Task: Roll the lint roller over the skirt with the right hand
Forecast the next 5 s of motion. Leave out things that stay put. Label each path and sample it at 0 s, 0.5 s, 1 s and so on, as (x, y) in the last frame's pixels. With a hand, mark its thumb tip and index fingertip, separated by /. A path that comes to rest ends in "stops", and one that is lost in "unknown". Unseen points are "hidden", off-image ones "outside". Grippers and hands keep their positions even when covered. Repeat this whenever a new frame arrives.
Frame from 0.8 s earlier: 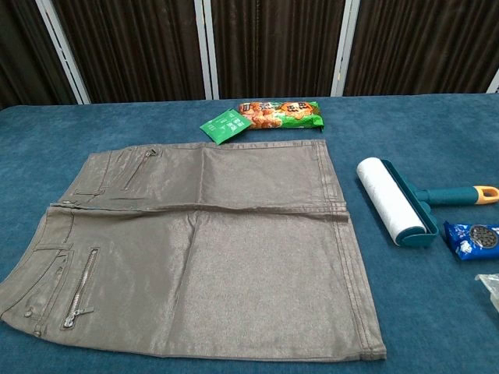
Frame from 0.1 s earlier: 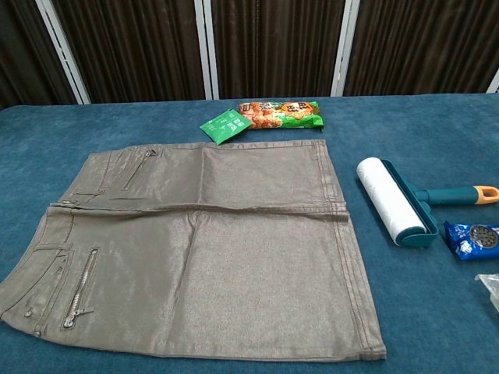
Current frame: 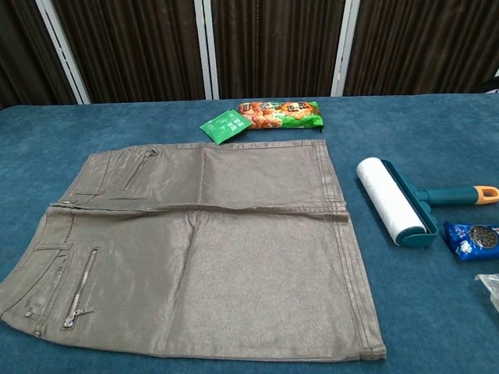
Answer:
teal lint roller: (412, 200) (412, 200) (411, 200) (407, 196) (387, 178) (341, 163) (276, 212) (296, 226) (332, 214) (309, 233) (262, 267)
right robot hand: outside (429, 195)/(387, 144) (435, 202)/(397, 161) (437, 200)/(406, 172) (420, 173)/(404, 160) (375, 151)/(357, 138) (313, 185)/(289, 173) (331, 199)/(308, 191) (366, 192)/(343, 187) (342, 206)/(319, 201) (294, 235)/(270, 229)

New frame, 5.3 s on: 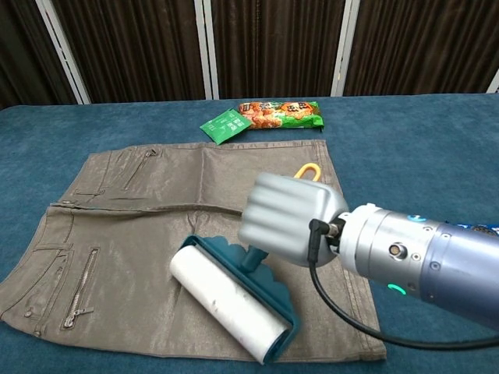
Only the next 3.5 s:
teal lint roller: (242, 283) (319, 228) (323, 238) (274, 287) (334, 244) (407, 199) (421, 196) (423, 196)
right robot hand: (271, 250)/(248, 243) (348, 202)/(327, 197) (354, 212)/(330, 207) (302, 257)/(276, 249) (362, 215)/(338, 209) (442, 176)/(410, 163) (481, 173)/(421, 135) (497, 117)/(458, 97)

